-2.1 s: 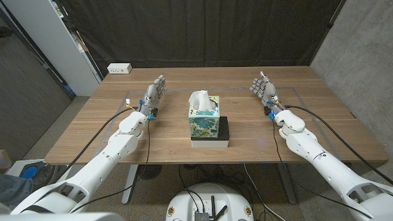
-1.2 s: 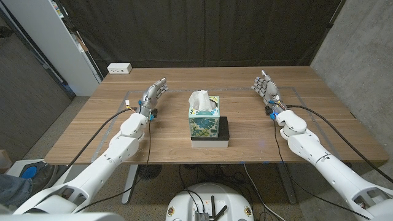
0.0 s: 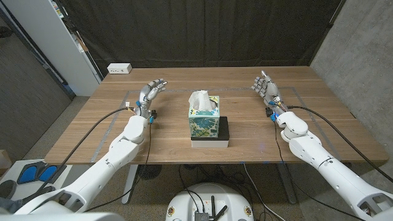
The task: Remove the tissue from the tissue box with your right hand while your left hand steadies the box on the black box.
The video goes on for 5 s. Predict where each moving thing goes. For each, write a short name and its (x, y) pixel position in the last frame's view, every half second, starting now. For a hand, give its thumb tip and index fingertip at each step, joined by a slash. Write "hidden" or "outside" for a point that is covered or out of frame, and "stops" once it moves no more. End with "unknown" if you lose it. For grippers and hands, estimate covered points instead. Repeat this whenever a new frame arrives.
left robot hand: (166, 82)/(163, 80) (167, 84)/(160, 79) (167, 86)/(159, 79) (166, 89)/(157, 81) (165, 92)/(156, 83) (164, 96)/(155, 87) (163, 102)/(154, 93) (161, 108)/(152, 99) (161, 112)/(153, 102) (162, 115)/(155, 102) (165, 115)/(161, 102)

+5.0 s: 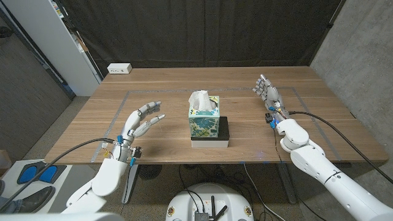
left robot hand: (165, 115)/(161, 102) (169, 119)/(167, 103) (175, 122)/(174, 102) (178, 124)/(178, 101) (182, 126)/(182, 100) (188, 126)/(188, 100) (191, 126)/(191, 101) (194, 126)/(193, 102) stops

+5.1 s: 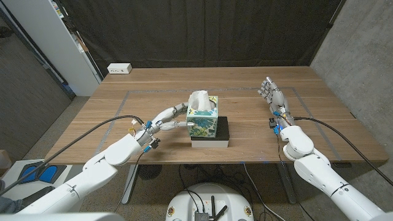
floral tissue box: (203, 118) (202, 116) (202, 114) (203, 109) (202, 104) (202, 102) (202, 103) (202, 104) (201, 105) stops
white tissue: (201, 101) (200, 98) (200, 96) (201, 92) (200, 85) (200, 82) (200, 83) (200, 84) stops
left robot hand: (195, 124)/(193, 103) (195, 122)/(193, 101) (195, 120)/(193, 99) (195, 115)/(193, 95) (195, 110)/(193, 90) (195, 108)/(193, 89) (195, 108)/(193, 90) (194, 109)/(193, 91) stops
right robot hand: (268, 77)/(263, 82) (268, 77)/(263, 82) (268, 77)/(263, 82) (268, 76)/(263, 82) (267, 75)/(262, 81) (267, 74)/(262, 79) (268, 77)/(263, 82) (270, 81)/(264, 86) (272, 87)/(266, 91) (274, 89)/(268, 93) (276, 87)/(269, 91)

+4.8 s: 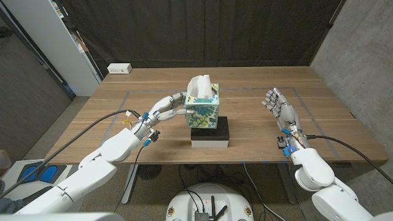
right robot hand: (275, 88)/(268, 92) (277, 84)/(269, 88) (282, 76)/(272, 80) (289, 64)/(278, 71) (290, 59)/(281, 65) (292, 53)/(285, 58) (291, 49)/(288, 53) (283, 53)/(287, 51) (276, 57)/(285, 50) (271, 60)/(284, 48) (266, 63)/(282, 48)

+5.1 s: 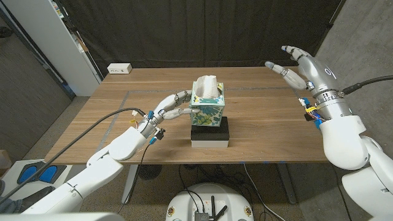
right robot hand: (265, 63)/(282, 48) (261, 64)/(277, 47) (249, 63)/(263, 46) (237, 62)/(249, 44) (227, 63)/(236, 44) (220, 64)/(228, 44) (217, 67)/(224, 47) (215, 71)/(221, 51) (213, 76)/(216, 57) (212, 80)/(213, 64) (214, 84)/(213, 70)

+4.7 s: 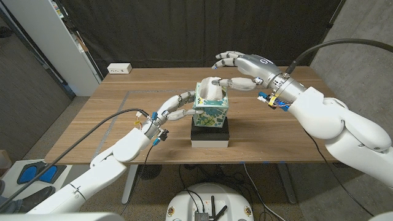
right robot hand: (212, 82)/(212, 68) (215, 86)/(213, 72) (216, 88)/(216, 77) (217, 89)/(218, 79) (216, 91)/(217, 81) (215, 92)/(216, 85) (216, 92)/(216, 86) (216, 91)/(217, 86) (217, 89)/(217, 84) (217, 85)/(218, 80) (218, 80)/(218, 74)

